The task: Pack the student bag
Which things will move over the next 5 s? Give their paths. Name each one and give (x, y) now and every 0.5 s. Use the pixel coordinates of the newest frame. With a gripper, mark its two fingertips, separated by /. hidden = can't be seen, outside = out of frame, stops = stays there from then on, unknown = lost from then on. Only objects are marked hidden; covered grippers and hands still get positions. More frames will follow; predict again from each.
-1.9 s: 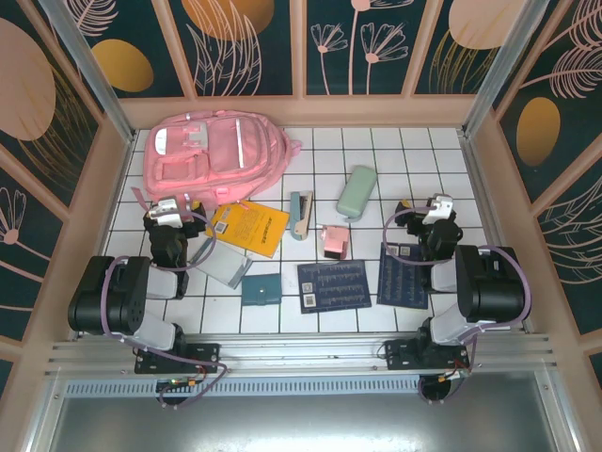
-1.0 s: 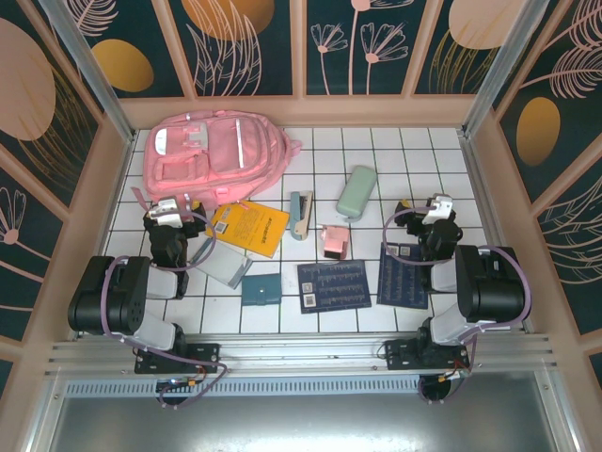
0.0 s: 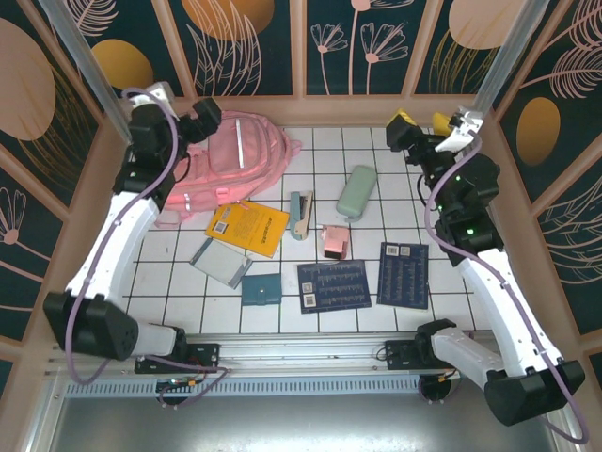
pink backpack: (216, 162) (216, 162) (216, 163) (219, 164) (224, 169) (228, 174) (230, 177) stops
robot's left gripper: (179, 117)/(210, 103) (226, 151)/(248, 140) (246, 151)/(259, 143) (248, 145)/(248, 145) (232, 127)/(233, 126) (233, 144)/(233, 144) stops
robot's right gripper: (398, 112)/(433, 116) (345, 157)/(373, 160) (333, 180)/(349, 179) (334, 179)/(349, 178) (271, 223)/(281, 210) (260, 231)/(268, 218) (248, 234)/(257, 221) (248, 225)/(254, 218) (251, 219)/(252, 217) (262, 218)/(263, 217) (265, 213)/(268, 210)

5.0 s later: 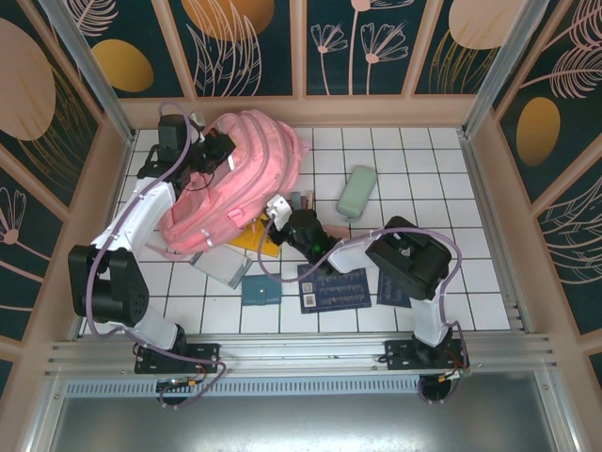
robot's right gripper: (265, 212)/(268, 210) (267, 209)/(272, 206) (272, 213)/(272, 213) (272, 220)/(278, 215) (262, 216)/(272, 210) (259, 220)/(268, 215) (258, 220)/(267, 215) (256, 210)/(263, 206) (263, 208)/(263, 208) (273, 198)/(274, 198) (294, 169)/(295, 169)

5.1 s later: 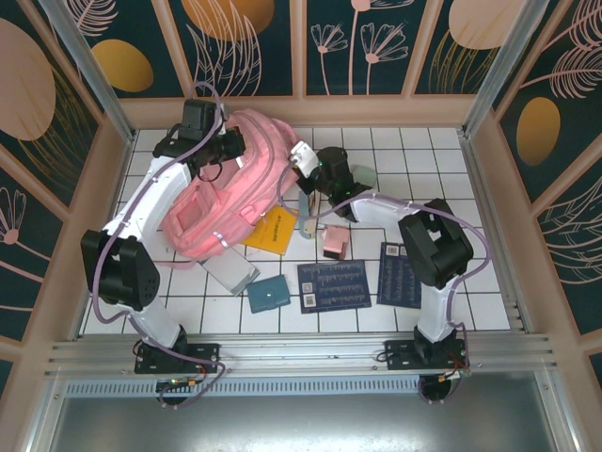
pink backpack: (229, 184) (227, 172) (217, 172) (207, 172) (205, 172) (201, 172) (197, 171) (198, 168) (231, 161) (244, 166) (250, 168)
robot's left gripper: (240, 144)/(241, 143) (250, 130)/(254, 130) (222, 131)/(243, 129) (194, 205)/(204, 190) (212, 212)/(217, 201) (210, 208)/(210, 207) (194, 200)/(194, 199) (191, 189)/(192, 189) (209, 153)/(211, 151) (201, 199)/(211, 186) (216, 211)/(223, 198)
robot's right gripper: (298, 163)/(298, 163) (281, 197)/(281, 196) (246, 216)/(247, 216) (225, 219)/(225, 219) (224, 220)/(224, 220) (225, 222)/(226, 222) (244, 203)/(244, 203) (260, 177)/(260, 177) (272, 189)/(272, 189) (238, 212)/(238, 212) (234, 211)/(234, 211)

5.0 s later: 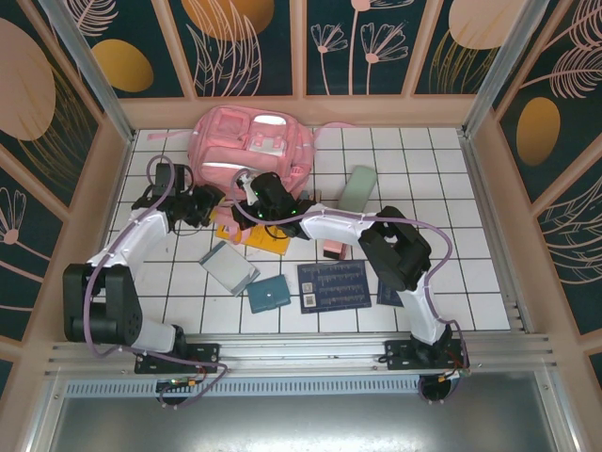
pink backpack: (250, 168) (250, 168) (249, 168) (246, 170) (237, 170) (227, 173) (222, 175) (222, 174) (232, 171) stops
robot's left gripper: (216, 211)/(223, 199) (222, 205)/(224, 201) (219, 199)/(219, 199) (206, 189)/(207, 188) (200, 165)/(200, 164) (200, 159)/(200, 158) (202, 142)/(202, 142) (203, 136)/(203, 135) (215, 129)/(215, 129) stops
robot's right gripper: (234, 211)/(234, 211) (232, 212)/(233, 212) (235, 213)/(235, 212) (265, 208)/(265, 208) (295, 172)/(295, 172) (273, 135)/(286, 136) (298, 155)/(318, 153) (311, 156)/(340, 157) (298, 198)/(329, 201) (296, 216)/(324, 217) (305, 214)/(322, 216)

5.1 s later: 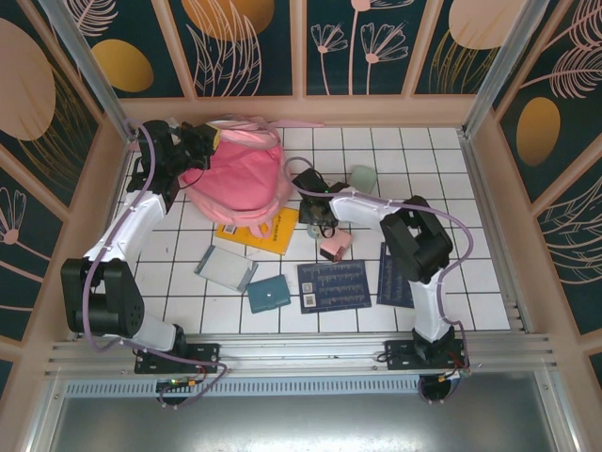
pink backpack: (234, 170) (239, 170) (244, 170) (249, 170) (250, 170) stops
blue and beige stapler: (315, 214) (289, 195) (263, 177) (241, 161) (240, 158) stops
pink pencil sharpener: (336, 244) (336, 244) (336, 244) (336, 244) (336, 244) (336, 244) (336, 244) (336, 244) (339, 244) (314, 217) (290, 189)
robot's left gripper: (218, 131)/(218, 130) (217, 128)/(217, 127) (235, 125)/(235, 125) (239, 126)/(239, 125) (239, 125)/(239, 125) (243, 126)/(243, 126) stops
robot's right gripper: (309, 215)/(326, 217) (298, 183)/(314, 186) (259, 182)/(272, 189) (237, 149)/(254, 165) (251, 173)/(271, 175) (301, 208)/(327, 203) (320, 231)/(350, 245) (327, 235)/(350, 255) (333, 238)/(349, 252) (330, 212)/(348, 223) (288, 193)/(305, 198)

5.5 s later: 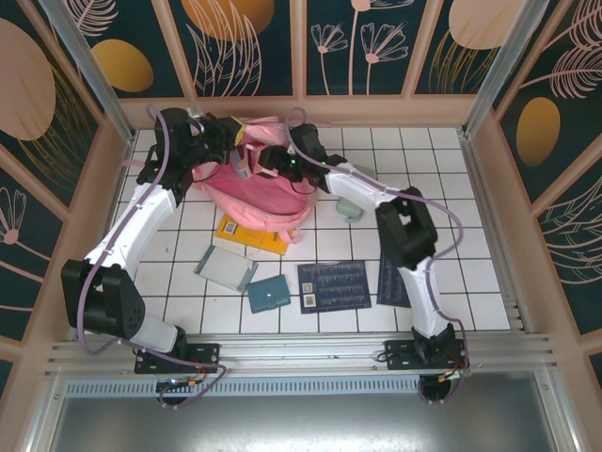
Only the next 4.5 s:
pink backpack: (253, 174) (255, 175) (261, 184) (264, 186) (264, 186) (264, 186) (266, 184) (277, 181) (291, 180) (292, 176)
blue and beige stapler: (239, 158) (243, 160) (265, 168) (280, 169) (280, 169) (280, 169) (282, 166) (290, 159) (298, 155) hidden
pink pencil sharpener: (266, 162) (259, 161) (272, 177) (275, 178) (275, 178) (275, 178) (278, 176) (282, 172) hidden hidden
green pencil case: (357, 193) (357, 193) (357, 193) (357, 193) (357, 193) (360, 194) (356, 193) (328, 192) (293, 185) (280, 166)
robot's left gripper: (244, 125)/(244, 125) (243, 126)/(243, 125) (243, 118)/(243, 118) (243, 122)/(243, 122) (243, 122)/(243, 122) (245, 121)/(245, 121) (249, 113)/(249, 113) (267, 112)/(267, 111) (282, 119)/(282, 118) (280, 122)/(280, 121)
robot's right gripper: (263, 160)/(278, 168) (259, 152)/(284, 159) (280, 182)/(311, 180) (328, 170)/(359, 181) (344, 189)/(373, 200) (344, 194)/(368, 203) (353, 192)/(371, 200) (318, 209)/(333, 207) (274, 186)/(290, 186) (267, 170)/(284, 174)

